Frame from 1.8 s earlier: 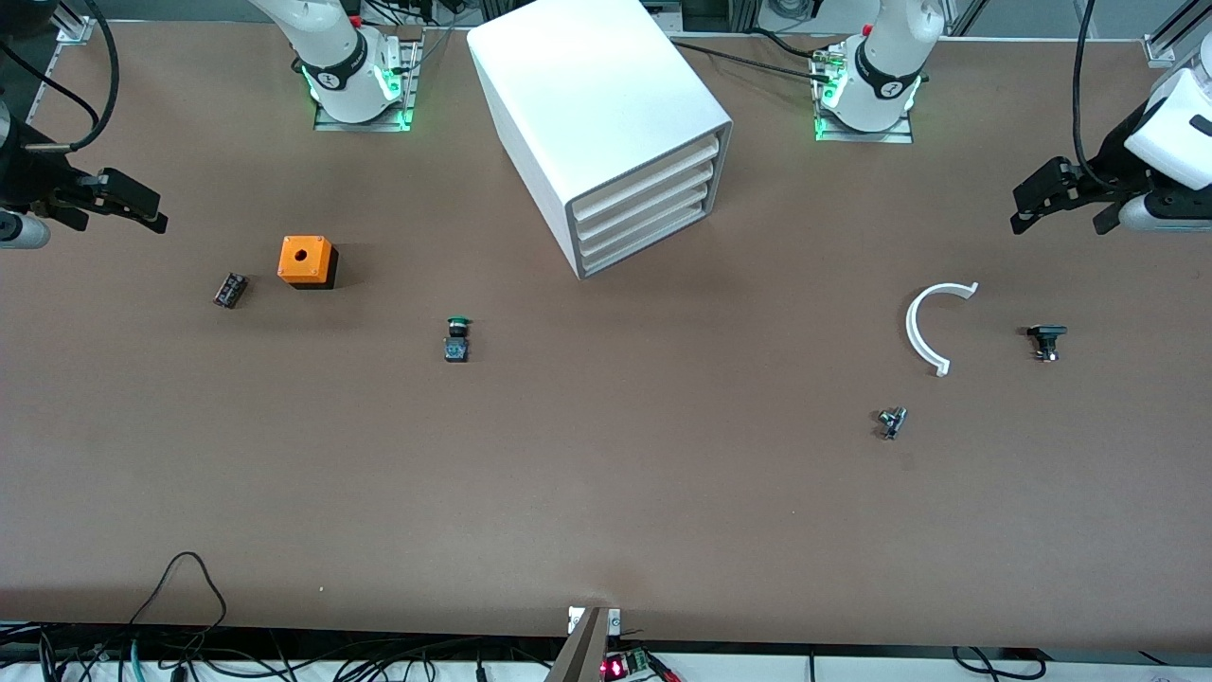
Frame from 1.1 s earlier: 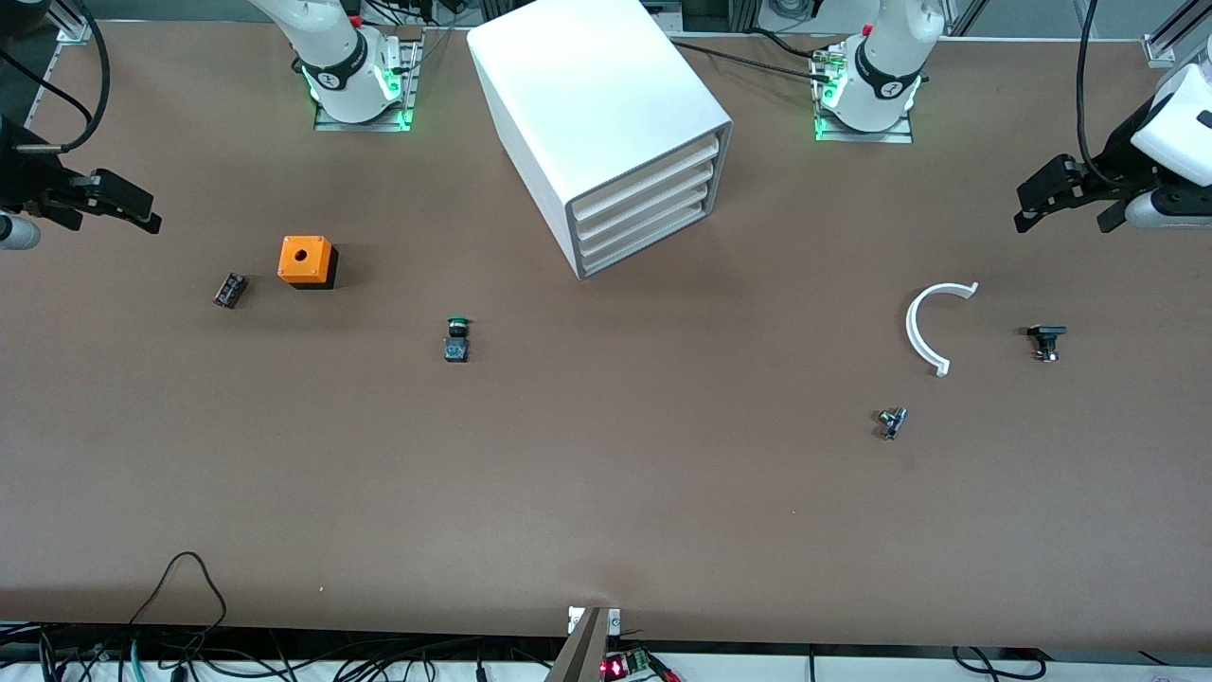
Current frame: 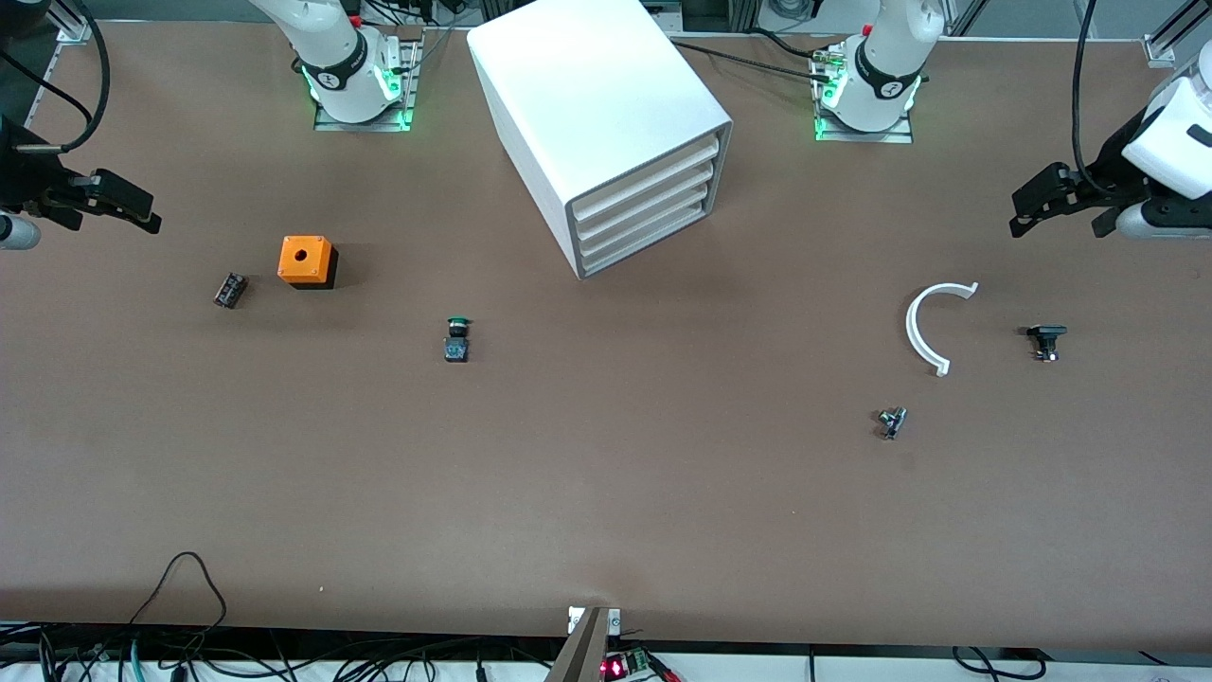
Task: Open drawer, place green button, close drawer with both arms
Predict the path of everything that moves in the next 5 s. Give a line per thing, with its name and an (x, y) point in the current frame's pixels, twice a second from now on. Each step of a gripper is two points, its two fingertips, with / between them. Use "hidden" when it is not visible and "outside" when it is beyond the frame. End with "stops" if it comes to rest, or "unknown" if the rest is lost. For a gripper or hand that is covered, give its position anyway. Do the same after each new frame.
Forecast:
white bottom drawer: (617, 191) (617, 191) (617, 191) (617, 191) (617, 191) (617, 191) (617, 191) (620, 195) (630, 207) (640, 218) (653, 234)
robot's left gripper: (1016, 230)/(1092, 230) (961, 248)/(1031, 251) (868, 256)/(920, 263) (800, 266)/(839, 278) (744, 254)/(771, 264) (693, 240)/(714, 254) (669, 241)/(691, 255) (646, 229)/(669, 242) (635, 213)/(650, 221) (650, 237)/(656, 240) (674, 278)/(686, 284)

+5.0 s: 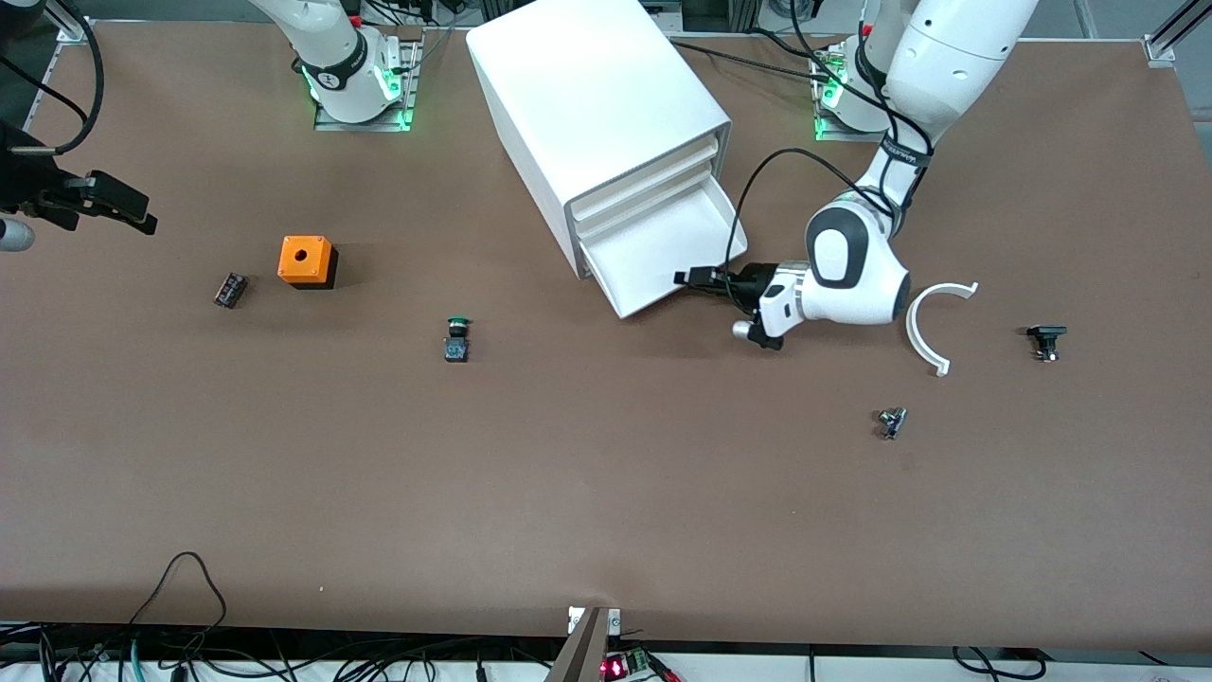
robot's left gripper: (675, 280)/(687, 285) (772, 321)/(802, 340) (896, 281)/(942, 312) (991, 242)/(1062, 264) (1020, 223)/(1100, 233) (1023, 223)/(1103, 233) (1027, 226)/(1108, 236) (1030, 229)/(1111, 238) stops
robot's right gripper: (78, 224)/(150, 228) (78, 224)/(150, 228) (78, 224)/(150, 228) (78, 224)/(150, 228) (77, 225)/(150, 229) (104, 245)/(175, 248) (204, 283)/(266, 278) (293, 316)/(352, 307) (393, 326)/(448, 324) (413, 341)/(464, 342) (417, 340)/(466, 342)

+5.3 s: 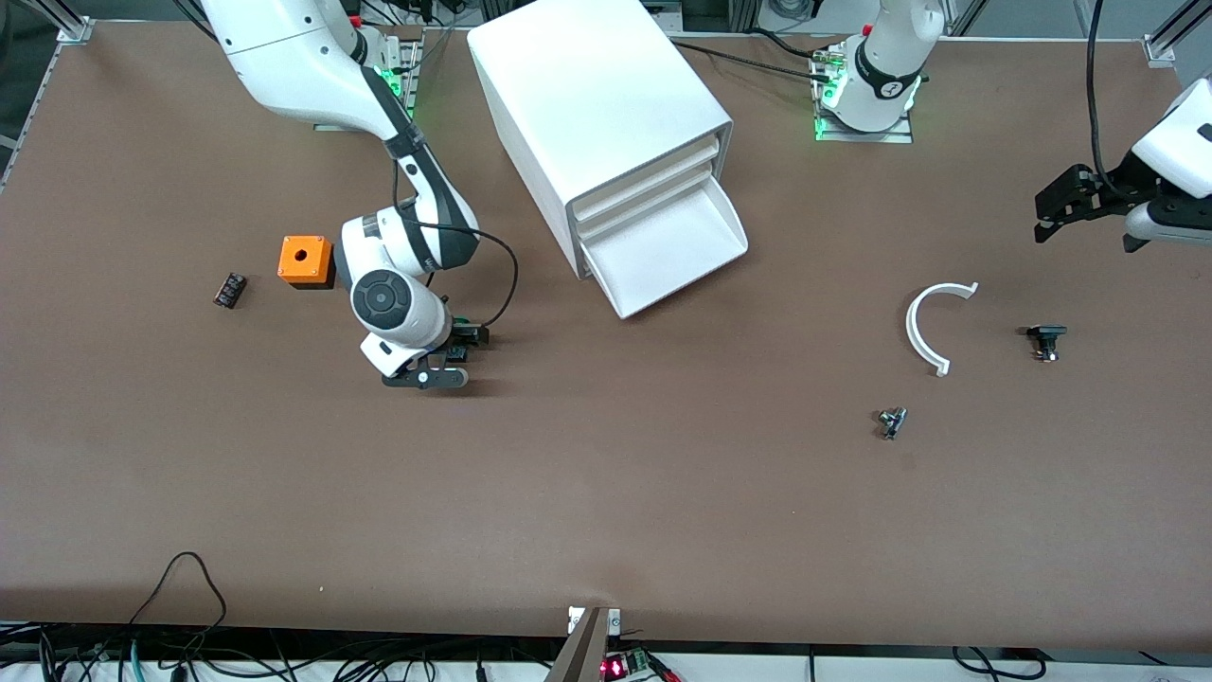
green push button: (456, 339) (461, 339) (467, 339) (487, 327) (562, 297) (626, 263) (652, 247) stops
robot's left gripper: (1040, 236)/(1122, 245) (1045, 237)/(1127, 246) (1046, 238)/(1128, 246) (1046, 238)/(1128, 246) (1049, 238)/(1131, 246) (1048, 241)/(1129, 248) (1043, 245)/(1124, 253) (1043, 246)/(1123, 254) (1042, 246)/(1123, 254) (1015, 271)/(1091, 280) (881, 336)/(943, 335)
robot's right gripper: (423, 342)/(471, 342) (443, 341)/(467, 341) (446, 349)/(468, 347) (464, 355)/(487, 345) (563, 322)/(576, 301) (643, 269)/(640, 246) (657, 257)/(652, 236) (657, 259)/(651, 239) (666, 272)/(653, 230) (681, 282)/(667, 233) (606, 288)/(622, 231)

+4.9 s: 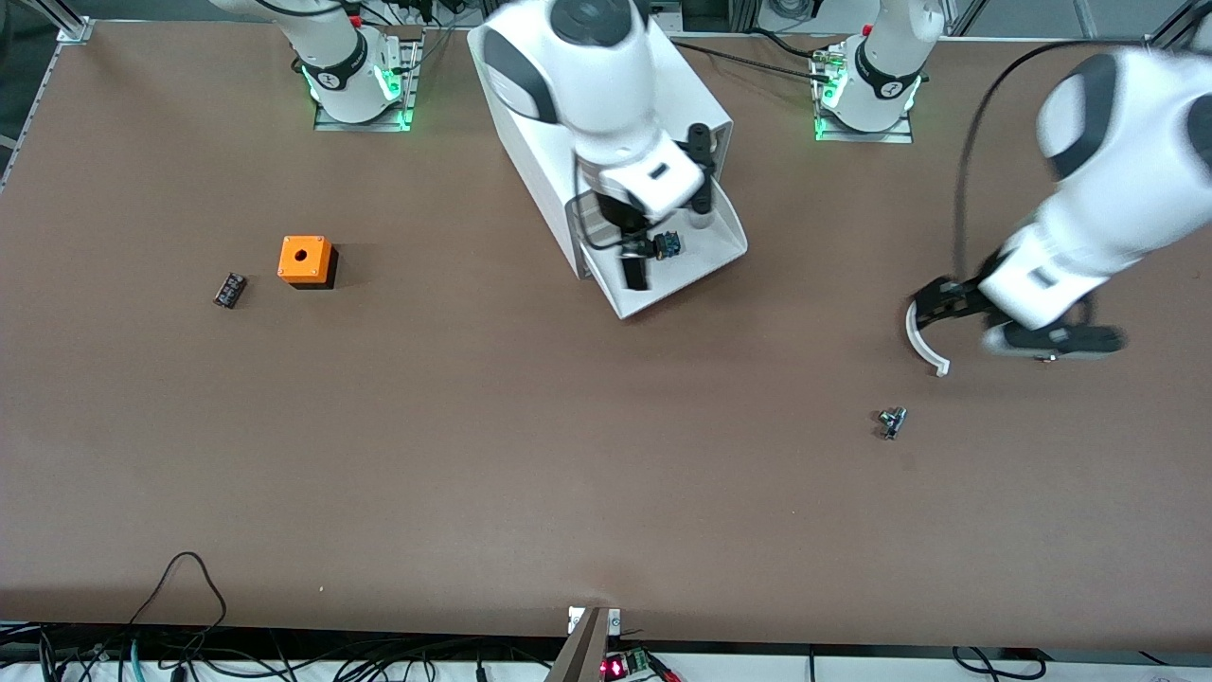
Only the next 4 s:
white bottom drawer: (653, 235) (653, 235) (653, 235) (650, 231) (635, 212) (617, 191) stops
robot's left gripper: (919, 324)/(984, 326) (790, 348)/(844, 337) (712, 322)/(757, 303) (692, 308)/(734, 288) (649, 264)/(693, 250) (634, 249)/(679, 237) (756, 308)/(808, 294) (921, 250)/(990, 247) (1021, 233)/(1096, 237)
robot's right gripper: (641, 288)/(642, 233) (418, 310)/(482, 270) (212, 300)/(288, 295) (115, 278)/(189, 285) (115, 253)/(188, 259) (111, 241)/(184, 244) (87, 238)/(162, 242) stops

